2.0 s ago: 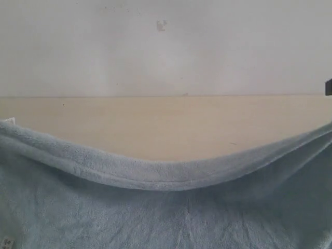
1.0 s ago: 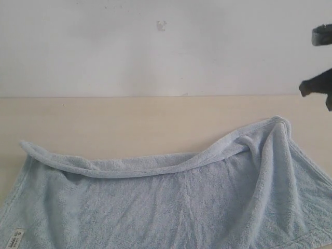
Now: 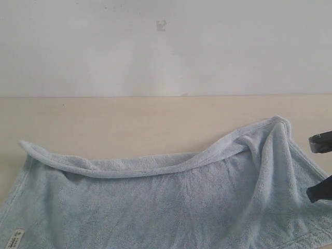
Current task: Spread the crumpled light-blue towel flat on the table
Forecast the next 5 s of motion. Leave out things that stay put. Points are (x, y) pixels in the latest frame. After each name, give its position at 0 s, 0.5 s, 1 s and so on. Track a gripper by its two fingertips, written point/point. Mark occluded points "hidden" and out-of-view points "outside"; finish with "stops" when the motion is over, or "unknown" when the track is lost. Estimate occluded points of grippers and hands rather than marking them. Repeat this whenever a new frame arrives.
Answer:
robot's left gripper: outside outside outside (20, 158)/(23, 157) (40, 170)/(42, 170) (48, 152)/(49, 152) (56, 109)/(58, 109) (26, 136)/(28, 136) (45, 164)/(46, 165) (58, 151)/(59, 151) (54, 146)/(55, 146)
robot's right gripper: outside outside outside (315, 135)/(315, 135) (315, 136)/(315, 136) (314, 135)/(314, 135) (314, 136)/(315, 136) (313, 135)/(313, 134) (313, 134)/(313, 134) (312, 134)/(312, 134) (321, 139)/(321, 139)

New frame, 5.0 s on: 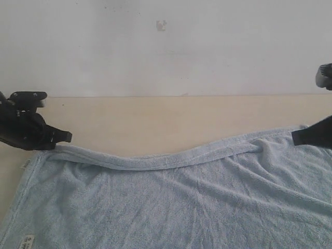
robot's left gripper: (54, 146)/(55, 146) (40, 152)/(42, 151) (33, 135)/(35, 135) (46, 150)/(48, 150) (53, 154)/(55, 154) (53, 154)/(55, 154) (52, 150)/(53, 150) (48, 142)/(50, 142) (48, 128)/(50, 128) (66, 146)/(67, 146) (56, 143)/(58, 144)
robot's right gripper: (321, 139)/(321, 139) (325, 121)/(325, 121) (300, 126)/(300, 126) (299, 127)/(299, 127) (299, 128)/(299, 128) (300, 135)/(300, 135) (331, 141)/(331, 141) outside (315, 107)/(315, 107) (319, 105)/(319, 105) (328, 126)/(328, 126)

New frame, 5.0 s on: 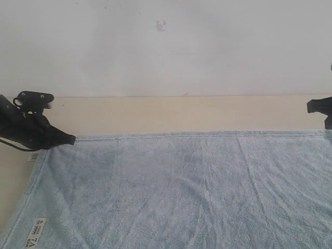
robot's left gripper: (56, 143)/(58, 144) (53, 122)/(55, 122) (29, 145)/(31, 145) outside outside outside outside outside outside outside outside
robot's right gripper: (328, 126)/(328, 126) outside (326, 136)/(326, 137) (319, 43)/(319, 43) outside outside outside outside stops

